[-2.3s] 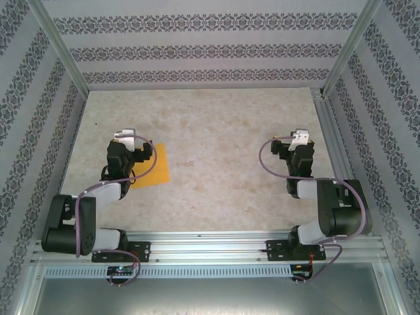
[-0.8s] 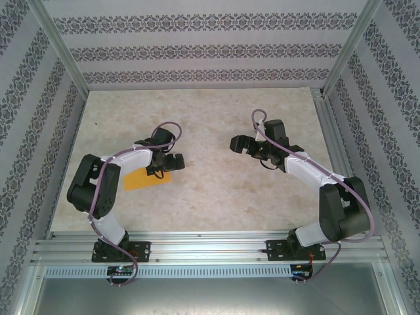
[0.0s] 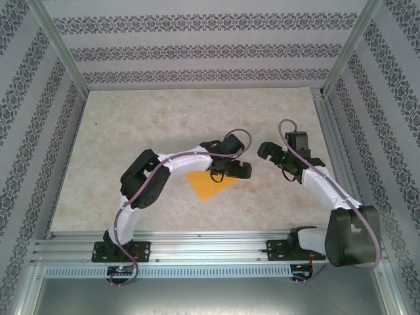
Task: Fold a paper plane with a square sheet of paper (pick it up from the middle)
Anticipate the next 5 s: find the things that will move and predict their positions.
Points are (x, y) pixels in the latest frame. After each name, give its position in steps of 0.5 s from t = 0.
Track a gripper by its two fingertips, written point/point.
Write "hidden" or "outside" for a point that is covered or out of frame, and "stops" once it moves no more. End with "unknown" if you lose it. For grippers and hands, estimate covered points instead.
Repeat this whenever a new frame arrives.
robot's left gripper: (224, 173)/(245, 175) (206, 156)/(228, 157) (149, 164)/(169, 154) stops
robot's right gripper: (261, 150)/(279, 160) (250, 151)/(269, 157) (208, 170)/(224, 162) (205, 175)/(222, 164) (204, 178)/(221, 167) (206, 176)/(220, 167) (207, 176)/(220, 167) (200, 176)/(218, 164) stops

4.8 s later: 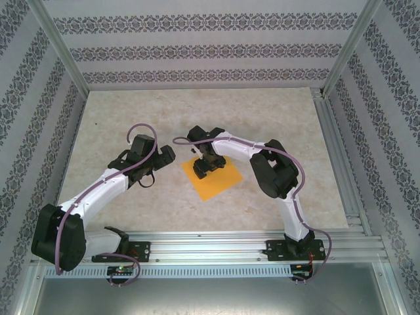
orange paper sheet: (212, 172) (212, 172) (212, 172) (212, 172) (212, 172) (212, 172) (211, 171) (213, 169) (217, 168) (221, 167) (224, 166)
robot's left gripper: (150, 165)/(169, 155) (150, 165)/(170, 155) (150, 166)/(170, 155) (151, 166)/(170, 155) (151, 166)/(171, 156) (151, 167)/(171, 156) (151, 167)/(171, 156) (151, 166)/(171, 155) (152, 165)/(171, 155) (160, 163)/(179, 153) (185, 161)/(203, 154)
robot's right gripper: (202, 176)/(215, 168) (199, 176)/(217, 165) (201, 178)/(218, 168) (205, 174)/(217, 167) (201, 177)/(219, 166) (202, 178)/(219, 168) (204, 176)/(217, 169) (205, 167)/(215, 163) (202, 159)/(211, 158) (215, 163)/(225, 166) (225, 164)/(237, 168)

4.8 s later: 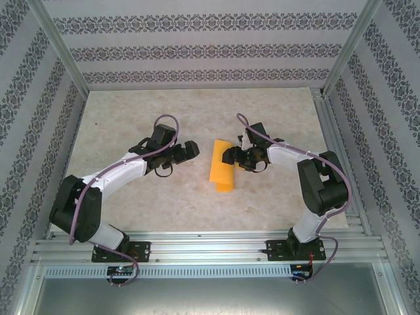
robot's left gripper: (177, 160)/(196, 152) (198, 161)/(209, 157) (204, 160)/(211, 158) (205, 161)/(211, 159) (206, 161)/(211, 159) (207, 161)/(212, 159) (211, 160)/(214, 159) (207, 154)/(210, 153) stops
robot's right gripper: (223, 162)/(234, 167) (228, 166)/(241, 168) (224, 168)/(239, 169) stops

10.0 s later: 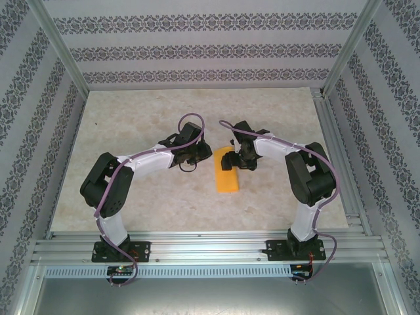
robot's left gripper: (207, 155)/(209, 153) (207, 155)/(210, 154) (209, 157)/(211, 156) (213, 163)/(215, 162) (216, 167)/(217, 166) stops
robot's right gripper: (225, 169)/(241, 169) (225, 169)/(241, 169) (225, 170)/(241, 169) (225, 170)/(241, 169) (225, 170)/(241, 169) (223, 168)/(240, 168) (223, 160)/(231, 162) (223, 164)/(229, 165) (227, 170)/(233, 171) (228, 169)/(234, 171) (229, 176)/(235, 178)

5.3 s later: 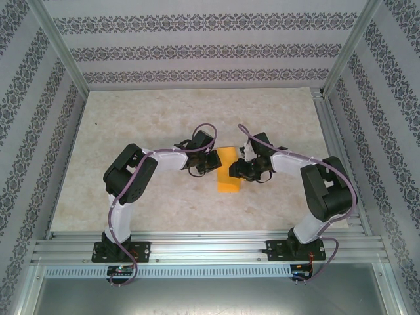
robot's right gripper: (229, 175)/(236, 178) (230, 181)/(236, 184) (230, 185)/(236, 188) (230, 185)/(236, 187) (230, 189)/(236, 191) (230, 191)/(236, 193) (229, 171)/(235, 173) (230, 172)/(237, 175) (230, 165)/(236, 168) (229, 155)/(235, 158) (229, 157)/(235, 160)

